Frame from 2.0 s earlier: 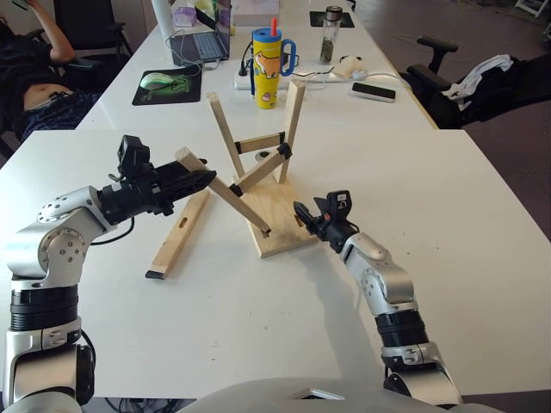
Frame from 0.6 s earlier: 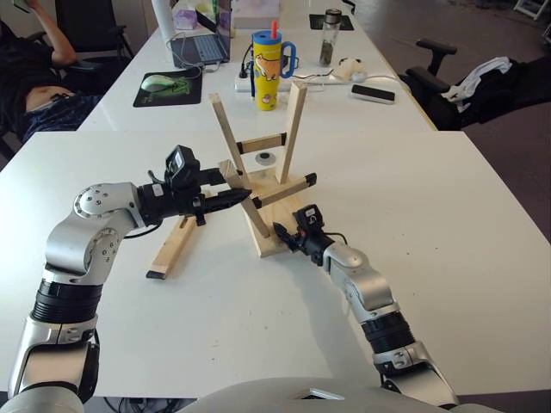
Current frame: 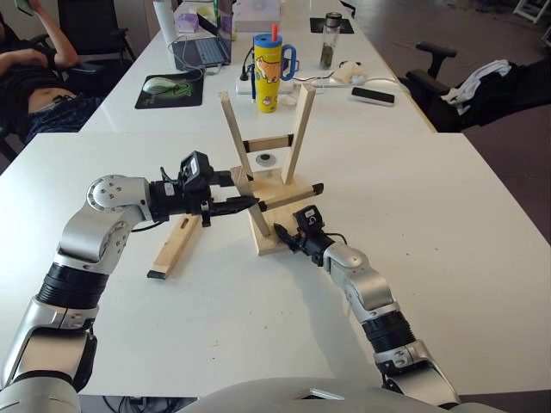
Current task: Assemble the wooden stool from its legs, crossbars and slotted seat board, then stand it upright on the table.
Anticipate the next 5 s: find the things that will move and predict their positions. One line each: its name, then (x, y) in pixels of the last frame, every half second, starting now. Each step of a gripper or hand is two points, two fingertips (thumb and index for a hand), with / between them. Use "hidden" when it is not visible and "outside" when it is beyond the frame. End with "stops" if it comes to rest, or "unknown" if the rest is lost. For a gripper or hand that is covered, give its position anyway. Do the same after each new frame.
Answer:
wooden stool leg: (252, 202) (247, 202) (246, 201) (249, 198) (250, 195) (246, 196) (242, 197) (241, 196) (243, 194) (252, 193) (252, 193)
wooden stool leg: (180, 233) (180, 233) (180, 233) (180, 233) (180, 233) (180, 233) (180, 233) (164, 191) (128, 102) (215, 62) (314, 113)
wooden stool leg: (298, 135) (293, 131) (290, 131) (294, 130) (297, 129) (294, 129) (293, 130) (292, 130) (292, 128) stops
wooden crossbar with black ends: (291, 197) (287, 196) (285, 195) (287, 193) (289, 191) (286, 191) (283, 192) (282, 192) (282, 189) (290, 186) (290, 186)
left gripper: (252, 178)/(259, 200) (224, 154)/(241, 167) (194, 0)/(228, 0) (181, 92)/(205, 93) (170, 175)/(187, 176) (164, 225)/(187, 219) (163, 235)/(186, 238) (147, 206)/(172, 211) (113, 134)/(141, 133) (185, 88)/(214, 95) (262, 151)/(287, 170)
right gripper: (274, 224)/(294, 213) (269, 222)/(290, 211) (268, 222)/(288, 211) (272, 222)/(293, 212) (281, 223)/(302, 213) (311, 225)/(331, 214) (298, 237)/(317, 228) (294, 242)/(313, 234) (300, 237)/(319, 231) (298, 242)/(314, 233) (290, 252)/(304, 236)
hand on the left: (41, 57)/(47, 64) (56, 83)/(62, 91) (50, 80)/(56, 87) (54, 75)/(59, 82) (57, 72)/(61, 79) (55, 79)/(60, 84) (55, 79)/(60, 84) (53, 76)/(58, 82) (50, 72)/(55, 77) outside (53, 78)/(59, 84)

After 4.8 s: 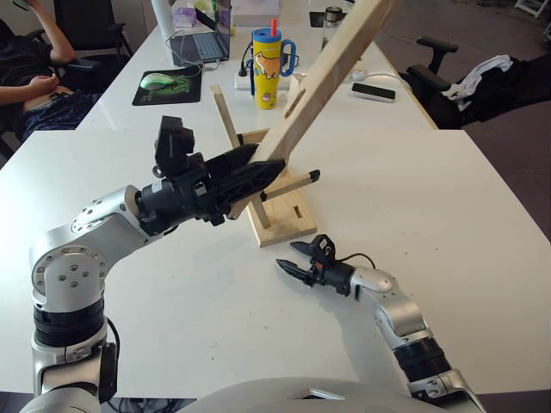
slotted wooden seat board: (275, 202) (275, 202) (267, 204) (259, 206) stops
wooden stool leg: (252, 193) (252, 193) (234, 193) (215, 194) stops
wooden stool leg: (312, 103) (317, 127) (319, 151) (321, 175) (319, 206) (317, 237) (316, 247) (327, 226) (346, 188) (323, 188) (313, 183)
wooden crossbar with black ends: (290, 186) (289, 186) (273, 191) (257, 195) stops
left gripper: (259, 145)/(285, 162) (266, 162)/(290, 182) (269, 180)/(291, 201) (273, 198)/(292, 220) (275, 224)/(290, 245) (277, 250)/(289, 270) (280, 255)/(289, 276) (274, 247)/(283, 267) (262, 231)/(274, 252) stops
right gripper: (276, 260)/(290, 244) (310, 240)/(324, 224) (315, 247)/(325, 232) (319, 255)/(327, 241) (334, 236)/(331, 224) (349, 216)/(335, 208) (350, 216)/(337, 209) (354, 199)/(347, 192) (364, 169)/(363, 159) (336, 169)/(336, 158) (319, 166)/(319, 153)
hand on the left: (53, 77)/(59, 83) (53, 78)/(59, 84) (50, 80)/(52, 87) (47, 81)/(45, 90) (50, 82)/(48, 92) (53, 83)/(52, 93) (53, 83)/(53, 93) (52, 83)/(51, 93) (49, 83)/(47, 92) (47, 78)/(45, 89) (46, 79)/(42, 89)

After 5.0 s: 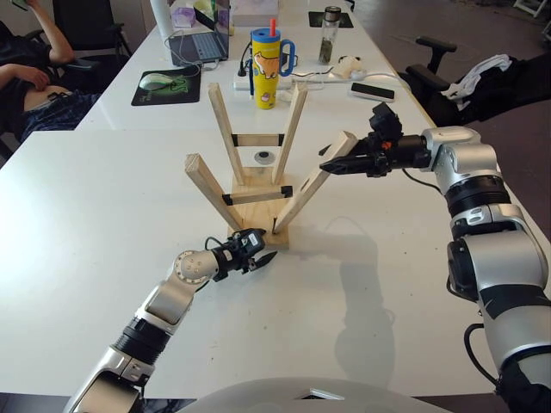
slotted wooden seat board: (259, 206) (259, 206) (257, 207) (255, 207) (249, 206) (243, 206) (240, 207) (238, 209) (237, 211) stops
wooden stool leg: (215, 194) (215, 194) (213, 195) (210, 195) (203, 194) (195, 193) (190, 193) (187, 196) (184, 199) stops
wooden stool leg: (313, 183) (308, 183) (305, 184) (301, 184) (293, 183) (283, 183) (277, 183) (275, 188) (274, 192) (273, 195) (271, 196)
wooden stool leg: (226, 134) (226, 134) (224, 135) (221, 135) (215, 135) (209, 134) (207, 134) (205, 136) stops
wooden stool leg: (289, 133) (289, 133) (286, 134) (283, 134) (279, 133) (272, 133) (270, 134) (268, 137) (267, 139) (271, 142) (271, 143)
wooden crossbar with black ends: (257, 195) (257, 195) (256, 196) (253, 195) (246, 194) (238, 193) (233, 193) (231, 197) (229, 201) stops
wooden crossbar with black ends: (257, 139) (257, 139) (255, 141) (252, 140) (247, 140) (240, 140) (238, 140) (236, 143) (235, 145) stops
left gripper: (266, 231)/(277, 251) (267, 231)/(278, 252) (266, 232)/(277, 253) (266, 232)/(277, 253) (266, 233)/(278, 253) (267, 233)/(279, 254) (270, 230)/(283, 252) (277, 223)/(292, 249) (284, 216)/(300, 245) (268, 180)/(286, 205) (230, 134)/(235, 141)
right gripper: (319, 166)/(319, 153) (311, 174)/(308, 156) (307, 178)/(304, 159) (302, 177)/(299, 159) (293, 176)/(289, 158) (279, 176)/(276, 158) (271, 176)/(269, 158) (269, 182)/(267, 163) (267, 188)/(266, 168) (267, 193)/(267, 172) (264, 192)/(265, 172)
hand on the left: (46, 79)/(42, 89) (47, 81)/(44, 91) (47, 83)/(44, 92) (45, 84)/(42, 93) (40, 85)/(37, 95) (36, 87)/(32, 96) (38, 86)/(34, 96) (41, 85)/(38, 94) (44, 83)/(42, 93) stops
hand on the right: (23, 3)/(17, 0) (23, 3)/(17, 0) (22, 3)/(15, 0) (19, 4)/(13, 0) (15, 5)/(9, 0) (11, 7)/(5, 1) (13, 6)/(7, 1) (18, 5)/(12, 0) (22, 3)/(16, 0) (24, 2)/(18, 0) (20, 3)/(14, 0)

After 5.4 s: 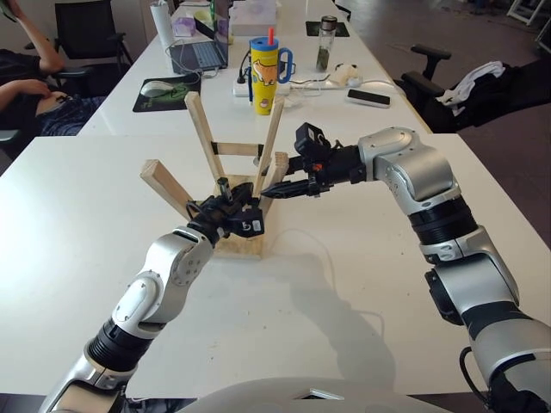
slotted wooden seat board: (234, 214) (232, 214) (234, 214) (236, 214) (240, 213) (243, 212) (252, 213) (261, 215) (264, 215) stops
wooden stool leg: (180, 200) (179, 200) (184, 197) (188, 195) (189, 196) (191, 196) (205, 200) (219, 204) (225, 206) stops
wooden stool leg: (268, 197) (267, 196) (271, 197) (275, 196) (276, 195) (278, 194) (292, 193) (307, 192) (313, 192) stops
wooden stool leg: (206, 142) (205, 141) (209, 139) (211, 138) (211, 138) (212, 139) (216, 140) (221, 142) (223, 143) (224, 143) (229, 141)
wooden stool leg: (269, 145) (269, 145) (272, 145) (274, 144) (274, 143) (275, 142) (280, 141) (285, 139) (288, 139) (288, 139) (293, 138)
wooden crossbar with black ends: (224, 204) (222, 204) (227, 203) (231, 202) (232, 202) (234, 201) (248, 203) (262, 204) (268, 205) stops
wooden crossbar with black ends: (238, 149) (237, 148) (240, 147) (242, 147) (243, 146) (244, 145) (249, 146) (254, 147) (256, 147) (257, 147) (261, 146)
left gripper: (250, 182)/(253, 186) (172, 56)/(176, 59) (162, 118)/(166, 120) (160, 162)/(165, 164) (172, 181)/(176, 183) (183, 200)/(188, 201) (190, 204)/(194, 205) (196, 207)/(201, 209) (193, 204)/(198, 206) (184, 197)/(189, 198) (186, 194)/(190, 195)
right gripper: (261, 193)/(262, 174) (259, 192)/(260, 173) (264, 193)/(265, 175) (265, 195)/(268, 176) (262, 197)/(265, 176) (258, 199)/(263, 176) (284, 223)/(291, 206) (310, 247)/(320, 235) (317, 211)/(327, 204) (302, 132)/(308, 128) (303, 61)/(307, 59)
hand on the left: (45, 87)/(50, 96) (60, 112)/(65, 121) outside outside outside (145, 43)/(158, 53) (144, 46)/(156, 54) (142, 49)/(155, 54) stops
hand on the right: (10, 8)/(4, 1) outside outside (43, 10)/(42, 5) (96, 17)/(102, 19) (148, 24)/(162, 33) (152, 29)/(164, 37) (157, 35)/(166, 41) stops

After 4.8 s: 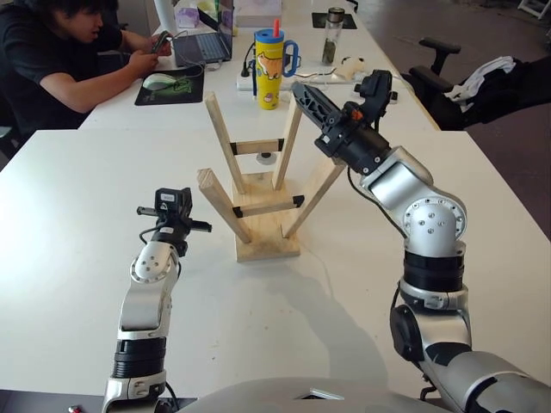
slotted wooden seat board: (264, 215) (266, 211) (264, 210) (264, 204) (264, 204) (263, 202) (261, 199) (261, 198) (265, 199) (270, 197) (276, 194)
wooden stool leg: (225, 206) (224, 198) (224, 191) (220, 187) (220, 187) (220, 185) (220, 182) (222, 180) (227, 182) (230, 176) (234, 167)
wooden stool leg: (313, 192) (312, 192) (312, 194) (306, 185) (306, 185) (304, 182) (303, 179) (304, 178) (308, 176) stops
wooden stool leg: (225, 143) (234, 138) (242, 132) (238, 131) (238, 131) (236, 129) (234, 127) (234, 127) (234, 127) (246, 124) (262, 119)
wooden stool leg: (288, 139) (298, 138) (304, 140) (300, 132) (300, 132) (297, 131) (295, 129) (295, 128) (295, 127) (306, 127) (322, 127)
wooden crossbar with black ends: (269, 206) (267, 202) (268, 199) (263, 192) (263, 192) (262, 189) (261, 186) (262, 185) (267, 185) (269, 183) (271, 179)
wooden crossbar with black ends: (257, 147) (266, 144) (272, 142) (268, 137) (268, 137) (266, 136) (264, 134) (264, 132) (264, 132) (275, 131) (291, 130)
left gripper: (179, 193)/(183, 194) (192, 196)/(196, 198) (190, 200)/(195, 201) (176, 182)/(180, 182) (168, 151)/(172, 151) (162, 139)/(166, 139) (163, 136)/(167, 137) (195, 160)/(200, 161) (196, 193)/(201, 194) (185, 187)/(189, 188) (180, 152)/(184, 152)
right gripper: (293, 84)/(297, 82) (312, 47)/(317, 44) (307, 90)/(312, 88) (386, 84)/(391, 82) (381, 126)/(386, 125) (365, 147)/(369, 145) (350, 158)/(354, 157) (312, 173)/(317, 171) (298, 215)/(301, 213) outside (305, 76)/(310, 74)
hand on the left: (145, 52)/(158, 55) (142, 51)/(155, 55) (138, 55)/(151, 58) (144, 50)/(157, 54) (143, 51)/(156, 55) (143, 51)/(156, 55) (144, 51)/(157, 55) (143, 51)/(156, 55) (142, 51)/(155, 55) (138, 49)/(152, 53) (133, 46)/(149, 49)
hand on the right: (161, 37)/(170, 43) (158, 38)/(167, 44) (153, 40)/(161, 46) (160, 38)/(168, 46) (158, 38)/(167, 46) (158, 37)/(167, 46) (159, 37)/(168, 46) (158, 37)/(167, 46) (158, 38)/(167, 46) (156, 28)/(165, 36) (155, 13)/(163, 21)

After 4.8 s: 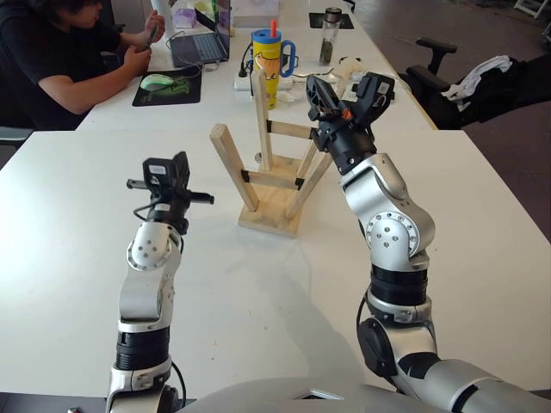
slotted wooden seat board: (276, 194) (275, 193) (275, 193) (276, 193) (276, 193) (276, 193) (276, 193) (273, 194) (273, 204) (274, 216) (275, 228)
wooden stool leg: (235, 168) (233, 167) (233, 166) (234, 166) (235, 166) (235, 166) (235, 166) (227, 165) (224, 179) (224, 197) (224, 215)
wooden stool leg: (313, 179) (310, 178) (309, 177) (310, 177) (311, 176) (311, 176) (311, 176) (300, 181) (310, 190) (325, 202) (340, 213)
wooden stool leg: (263, 120) (262, 119) (262, 119) (264, 119) (266, 119) (266, 118) (266, 118) (265, 119) (255, 132) (243, 146) (231, 161)
wooden stool leg: (322, 127) (321, 127) (322, 128) (324, 128) (326, 128) (326, 127) (326, 127) (324, 129) (323, 138) (323, 149) (322, 160)
wooden crossbar with black ends: (272, 180) (270, 179) (269, 178) (270, 177) (271, 177) (271, 176) (271, 176) (263, 178) (279, 184) (303, 190) (326, 197)
wooden crossbar with black ends: (291, 130) (290, 129) (290, 129) (292, 129) (294, 128) (295, 127) (295, 127) (293, 129) (276, 146) (256, 166) (235, 185)
left gripper: (180, 152)/(184, 152) outside outside (224, 100)/(229, 102) (210, 51)/(216, 53) (239, 85)/(244, 88) (274, 178)/(277, 181) (255, 222)/(258, 226) (237, 229)/(240, 232) (222, 229)/(226, 232) (208, 229)/(211, 232)
right gripper: (307, 77)/(313, 75) (302, 75)/(307, 72) (297, 73)/(303, 71) (294, 74)/(299, 71) (292, 67)/(297, 65) (347, 16)/(355, 15) (360, 78)/(365, 76) (309, 148)/(311, 145) (287, 160)/(290, 156) (277, 158)/(280, 154) (266, 156)/(270, 153)
hand on the left: (133, 46)/(149, 49) outside outside (141, 47)/(154, 57) (141, 47)/(154, 56) (142, 45)/(155, 54) (143, 45)/(156, 55) (150, 54)/(164, 60) (154, 65)/(166, 65) (156, 76)/(167, 71) (159, 86)/(168, 76)
hand on the right: (155, 13)/(163, 21) outside outside (158, 39)/(166, 47) (157, 37)/(166, 45) (158, 35)/(167, 44) (158, 37)/(166, 45) (158, 51)/(167, 54) (158, 55)/(167, 56) stops

